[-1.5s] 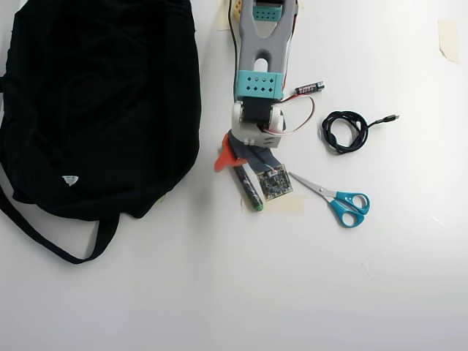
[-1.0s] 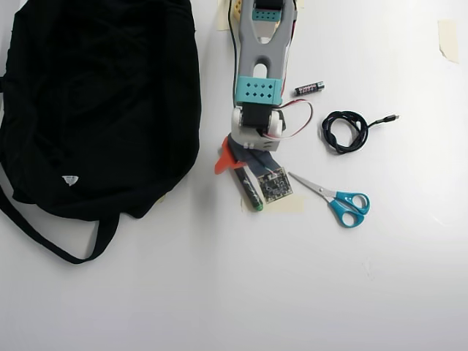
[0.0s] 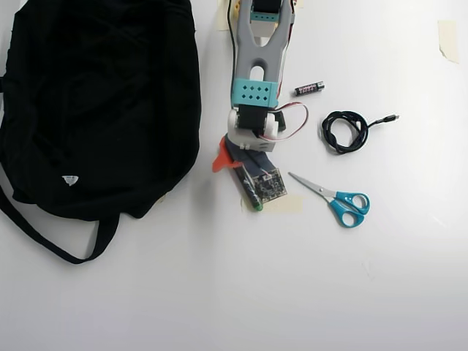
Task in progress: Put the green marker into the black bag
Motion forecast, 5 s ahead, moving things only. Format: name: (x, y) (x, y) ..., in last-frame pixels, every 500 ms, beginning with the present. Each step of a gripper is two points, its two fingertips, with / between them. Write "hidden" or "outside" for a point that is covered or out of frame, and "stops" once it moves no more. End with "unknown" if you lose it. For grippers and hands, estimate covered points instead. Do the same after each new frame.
gripper: (251, 171)/(233, 189) (248, 170)/(230, 189) (248, 175)/(230, 193) (252, 173)/(234, 192) (252, 173)/(234, 191) (252, 173)/(236, 189) (252, 173)/(238, 187) (252, 173)/(239, 187) (251, 173)/(240, 184) (251, 173)/(242, 183) (251, 173)/(245, 180)

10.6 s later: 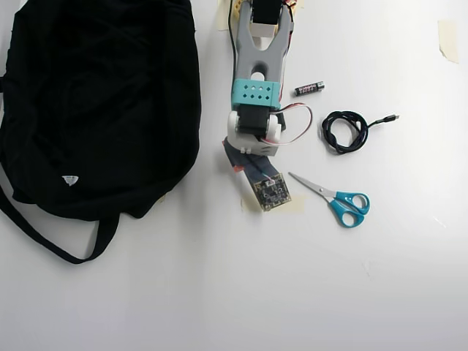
green marker: (252, 178) (252, 180) (252, 181) (251, 181) (251, 182) (259, 185) (283, 192) (290, 200) (290, 200) (290, 198) (290, 192)
gripper: (251, 174)/(248, 178) (251, 175)/(247, 179) (251, 175)/(247, 179) (251, 176)/(247, 179) (252, 176)/(247, 179) (260, 177)/(256, 181) (285, 181)/(281, 185) (292, 187)/(288, 191) (291, 187)/(287, 191) (291, 187)/(287, 191) (292, 180)/(287, 184)

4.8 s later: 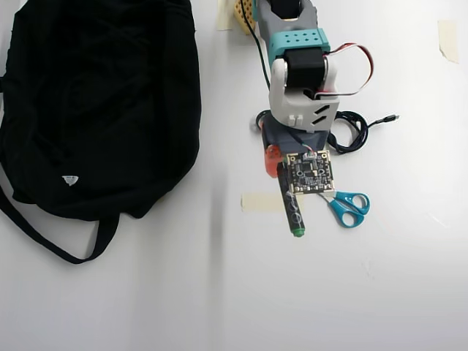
green marker: (290, 197) (290, 186) (290, 174) (288, 162) (287, 153) (286, 145) (263, 143) (224, 126) (179, 107) (146, 82) (124, 74)
gripper: (291, 184)/(287, 188) (292, 175)/(287, 179) (291, 164)/(287, 167) (290, 149)/(285, 153) (288, 137)/(284, 141) (288, 137)/(283, 141) (269, 137)/(264, 140) (229, 120)/(223, 122) (184, 103)/(177, 104) (153, 82)/(146, 81) (112, 54)/(105, 50)

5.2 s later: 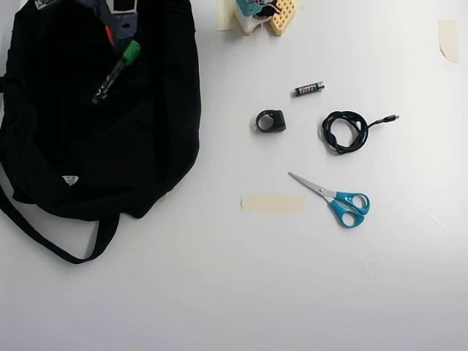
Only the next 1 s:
gripper: (102, 52)/(101, 51) (101, 52)/(89, 45) (109, 58)/(76, 41)

